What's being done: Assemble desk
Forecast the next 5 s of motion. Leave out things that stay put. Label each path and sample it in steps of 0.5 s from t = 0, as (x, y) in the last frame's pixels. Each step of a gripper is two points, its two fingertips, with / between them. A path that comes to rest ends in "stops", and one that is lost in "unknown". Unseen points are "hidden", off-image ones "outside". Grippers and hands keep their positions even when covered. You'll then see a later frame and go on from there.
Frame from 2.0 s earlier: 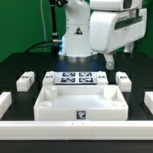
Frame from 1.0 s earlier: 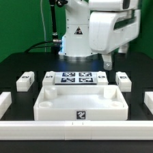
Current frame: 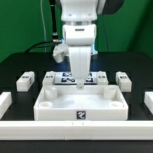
white square tabletop: (81, 102) (81, 102) (84, 103) (93, 106) (102, 108) (106, 108) (110, 109) stops
gripper: (81, 87)/(80, 78) (80, 97)/(80, 88) (80, 93)/(80, 92) (80, 93)/(80, 92) (92, 99)/(92, 98) (105, 101)/(105, 100) (106, 104)/(104, 97) (106, 106)/(104, 95) (107, 101)/(107, 91) (117, 84)/(128, 76) (120, 80)/(140, 75)

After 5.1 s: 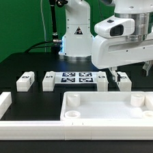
white table leg: (124, 82) (124, 82) (124, 82) (124, 82) (124, 82) (125, 82) (126, 82) (131, 66) (136, 50) (139, 56) (144, 43)
gripper: (119, 81)/(141, 76) (119, 74)/(142, 71) (119, 72)/(142, 69) (119, 80)/(141, 77) (119, 83)/(141, 81) (123, 84)/(136, 83) (125, 84)/(134, 83) (127, 61)/(137, 59) (133, 45)/(145, 43) (136, 42)/(149, 40) (138, 19)/(152, 17)

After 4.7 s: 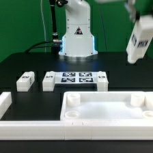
white table leg: (141, 39) (145, 46) (150, 57) (152, 73) (151, 80) (152, 86) (152, 86) (151, 89) (151, 91) stops
gripper: (137, 25)/(150, 23) (140, 19)/outside (143, 25)/outside (150, 42)/outside (145, 51)/outside (147, 57)/outside (146, 55)/outside (146, 60)/outside (148, 62)/outside (143, 63)/outside (139, 63)/outside

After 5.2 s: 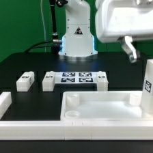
white table leg: (152, 91) (152, 91) (152, 91) (152, 91) (151, 91) (150, 91) (149, 91) (152, 91) stops
gripper: (140, 59)/outside (142, 62)/outside (140, 65)/outside (141, 70)/outside (150, 68)/outside (143, 67)/outside (145, 66)/outside outside (146, 67)/outside (144, 73)/outside (151, 75)/outside

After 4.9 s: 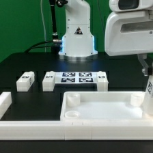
white table leg: (152, 92) (149, 92) (147, 92) (148, 92) (148, 92) (148, 92) (150, 91) (151, 91) (151, 92) (151, 92) (150, 92)
gripper: (150, 75)/outside (149, 74)/outside (146, 73)/outside (142, 71)/outside (135, 73)/outside (136, 73)/outside (145, 71)/outside (147, 70)/outside (149, 70)/outside (144, 69)/outside (138, 72)/outside

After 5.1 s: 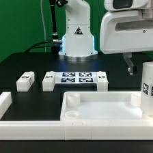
gripper: (138, 73)/outside (147, 73)/outside (149, 72)/outside (150, 72)/outside (144, 72)/outside (142, 75)/outside (149, 75)/outside (147, 74)/outside (152, 74)/outside (141, 74)/outside (139, 77)/outside

